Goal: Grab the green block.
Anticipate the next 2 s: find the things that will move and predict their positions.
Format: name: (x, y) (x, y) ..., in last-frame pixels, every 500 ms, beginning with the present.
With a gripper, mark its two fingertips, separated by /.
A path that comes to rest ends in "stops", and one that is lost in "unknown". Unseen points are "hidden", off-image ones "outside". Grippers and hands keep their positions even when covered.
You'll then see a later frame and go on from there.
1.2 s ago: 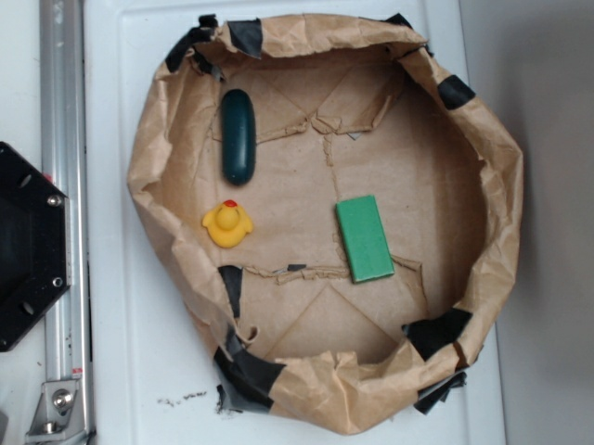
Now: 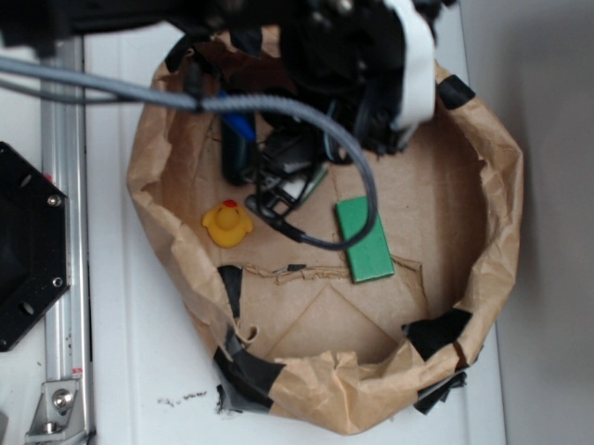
green block: (365, 238) (365, 238) hidden hidden (329, 164)
black robot gripper: (290, 100)/(368, 133) (312, 203)/(387, 219) (334, 237)/(389, 233) (325, 219)/(370, 203) (310, 183)/(349, 145)

